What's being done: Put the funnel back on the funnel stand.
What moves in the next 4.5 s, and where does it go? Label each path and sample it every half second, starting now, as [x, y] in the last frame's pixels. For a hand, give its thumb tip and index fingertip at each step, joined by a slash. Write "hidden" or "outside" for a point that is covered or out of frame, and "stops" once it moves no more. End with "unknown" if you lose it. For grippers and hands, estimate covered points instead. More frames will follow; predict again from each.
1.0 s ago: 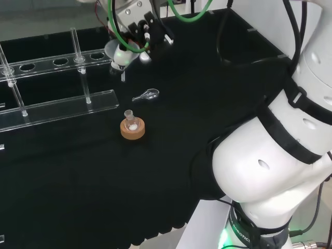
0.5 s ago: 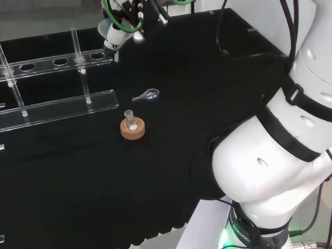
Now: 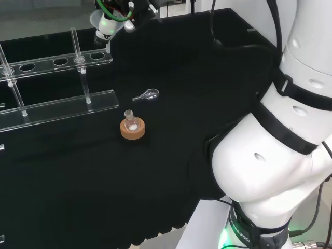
translucent plastic funnel: [106, 26] [99, 24] [96, 24] [97, 26] [99, 29] [99, 34] [98, 39] [96, 49] stops
five-fingered robot hand: [99, 42]/[110, 23] [93, 39]/[103, 21] [91, 38]/[101, 20] [92, 40]/[101, 22] [94, 43]/[103, 25] [94, 48]/[104, 29] [93, 53]/[102, 35] [92, 56]/[94, 33] [98, 52]/[99, 23] [106, 46]/[106, 13]

